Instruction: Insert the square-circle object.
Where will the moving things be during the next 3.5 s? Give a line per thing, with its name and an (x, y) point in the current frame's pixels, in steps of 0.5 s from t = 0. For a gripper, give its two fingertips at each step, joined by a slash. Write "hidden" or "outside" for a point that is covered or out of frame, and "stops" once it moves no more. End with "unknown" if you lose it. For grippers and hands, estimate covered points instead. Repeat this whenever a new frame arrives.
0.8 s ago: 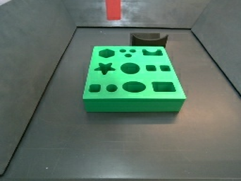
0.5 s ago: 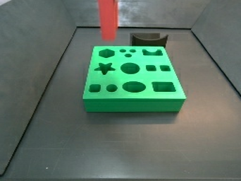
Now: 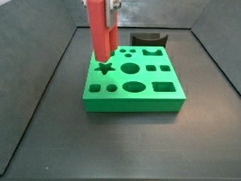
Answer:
red square-circle peg: (103, 26) (101, 39) (102, 50) (104, 57) (101, 63) (101, 69) (105, 76) (99, 82)
gripper: (112, 24)/(92, 21) (106, 42)/(91, 35) (102, 58)/(94, 49) (99, 59)/(98, 50) (92, 66)/(94, 56) (93, 70)/(95, 61) (98, 78)/(99, 68) (92, 85)/(94, 75)

